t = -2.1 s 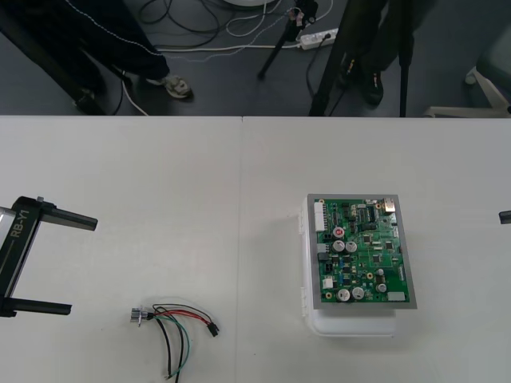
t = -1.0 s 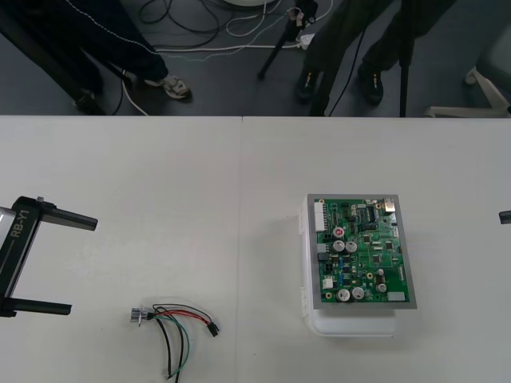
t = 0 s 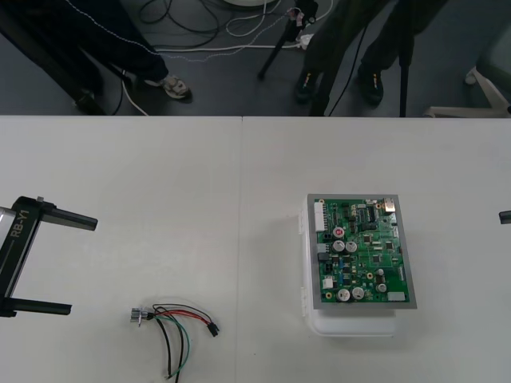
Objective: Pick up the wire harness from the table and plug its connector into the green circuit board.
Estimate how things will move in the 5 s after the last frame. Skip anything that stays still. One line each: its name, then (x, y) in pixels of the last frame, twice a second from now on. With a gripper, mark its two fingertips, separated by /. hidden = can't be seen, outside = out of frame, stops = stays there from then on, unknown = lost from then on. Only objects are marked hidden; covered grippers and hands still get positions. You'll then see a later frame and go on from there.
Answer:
robot's left gripper: (65, 308)/(90, 234) (64, 312)/(89, 238) (57, 312)/(83, 241) (54, 323)/(84, 254) (77, 338)/(99, 273) (98, 344)/(110, 283) (110, 335)/(125, 278) (126, 329)/(135, 276) (123, 337)/(133, 283) (125, 339)/(133, 287) (129, 343)/(137, 292)
robot's right gripper: outside/(498, 220) outside/(498, 220) outside/(498, 220) outside/(498, 220) outside/(498, 220) outside/(495, 223) outside/(501, 220) (502, 282)/(495, 220) (483, 272)/(477, 209) (465, 276)/(452, 209) (457, 287)/(438, 214)

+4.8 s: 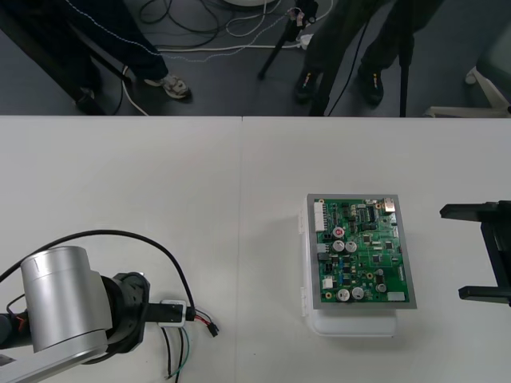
wire harness: (172, 332) (172, 332) (172, 332) (172, 332) (172, 332) (172, 333) (172, 335) (176, 333) (186, 322) (203, 287) (216, 254)
robot's left gripper: (128, 342)/(137, 291) (130, 345)/(137, 295) (133, 348)/(140, 299) (134, 346)/(140, 298) (137, 347)/(142, 299) (138, 336)/(142, 309) (139, 331)/(141, 313) (141, 330)/(143, 312) (151, 322)/(151, 305) (165, 292)/(163, 275) (179, 265)/(173, 249)
robot's right gripper: (459, 283)/(443, 212) (453, 294)/(432, 219) (448, 296)/(434, 217) (448, 295)/(435, 217) (449, 294)/(436, 216) (449, 294)/(436, 215) (450, 294)/(437, 215) (450, 293)/(436, 215) stops

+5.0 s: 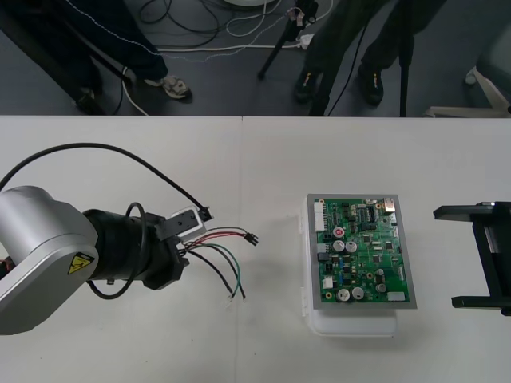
wire harness: (216, 254) (237, 228) (257, 202) (277, 178) (291, 165) (305, 151) (318, 142) (331, 134) (342, 128) stops
robot's left gripper: (179, 265)/(173, 249) (215, 242)/(206, 227) (233, 227)/(222, 212) (237, 204)/(225, 190) (242, 187)/(231, 172) (263, 170)/(252, 153) (291, 154)/(278, 136) (300, 148)/(287, 130) stops
robot's right gripper: (453, 291)/(437, 214) (455, 290)/(439, 213) (455, 289)/(439, 212) (457, 274)/(438, 204) (440, 212)/(434, 162) (432, 164)/(440, 129) (409, 142)/(424, 116) (401, 127)/(417, 107) (396, 120)/(414, 103) (383, 94)/(404, 84) (372, 86)/(394, 76)

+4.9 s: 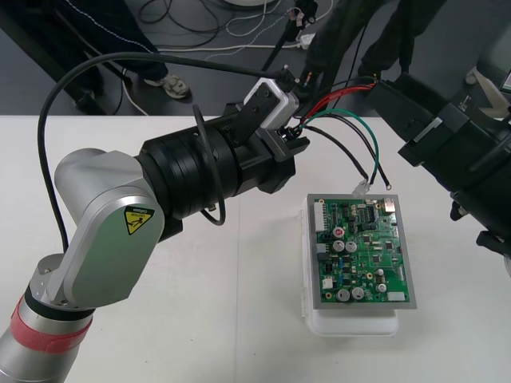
wire harness: (342, 128) (343, 129) (344, 130) (351, 127) (376, 121) (375, 146) (374, 170) (370, 194) (352, 217) (332, 227) (310, 229)
robot's left gripper: (300, 146)/(287, 129) (302, 148)/(288, 130) (302, 148)/(289, 130) (302, 148)/(289, 130) (314, 164)/(278, 115) (317, 168)/(281, 118) (309, 195)/(279, 145) (278, 217)/(258, 164) (242, 247)/(234, 187) (219, 266)/(223, 201) (229, 282)/(243, 207)
robot's right gripper: (373, 85)/(395, 75) (371, 87)/(394, 78) (382, 83)/(386, 81) (382, 82)/(385, 81) (383, 82)/(386, 81) (383, 82)/(386, 81) (399, 107)/(401, 103) (408, 170)/(407, 162) (385, 206)/(383, 198) (349, 190)/(348, 181) (326, 194)/(325, 185)

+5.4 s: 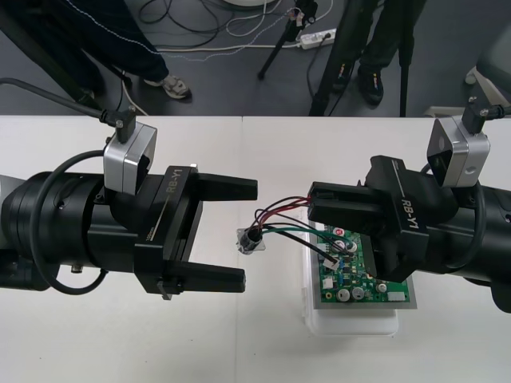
robot's left gripper: (239, 281)/(253, 200) (245, 279)/(255, 199) (254, 260)/(259, 181) (265, 240)/(263, 164) (264, 223)/(265, 154) (280, 250)/(288, 170) (285, 259)/(294, 176) (290, 267)/(301, 183) (292, 252)/(299, 195) (294, 213)/(294, 211) (294, 213)/(294, 211)

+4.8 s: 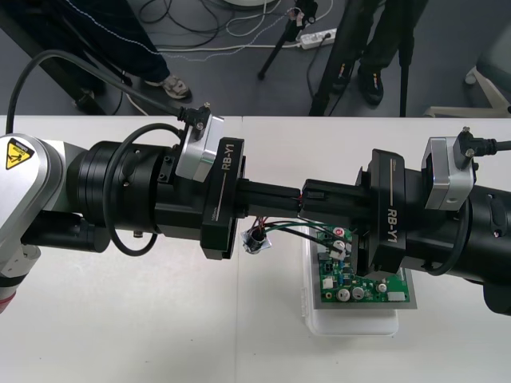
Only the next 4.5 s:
wire harness: (293, 225) (292, 225) (291, 225) (277, 232) (256, 233) (239, 242) (229, 256) (242, 264) (259, 265) (270, 263)
robot's left gripper: (294, 213)/(294, 211) (294, 214)/(294, 212) (294, 213)/(294, 211) (280, 220)/(280, 218) (256, 230)/(256, 228) (231, 234)/(231, 232) (224, 256)/(225, 254) (240, 266)/(240, 264) (257, 265)/(257, 264) (274, 264)/(274, 263)
robot's right gripper: (300, 199)/(302, 189) (299, 214)/(304, 173) (295, 237)/(307, 153) (312, 245)/(321, 161) (361, 268)/(364, 190) (404, 286)/(400, 217) (446, 305)/(432, 240) (471, 311)/(454, 249) (476, 299)/(463, 240) (455, 281)/(446, 227)

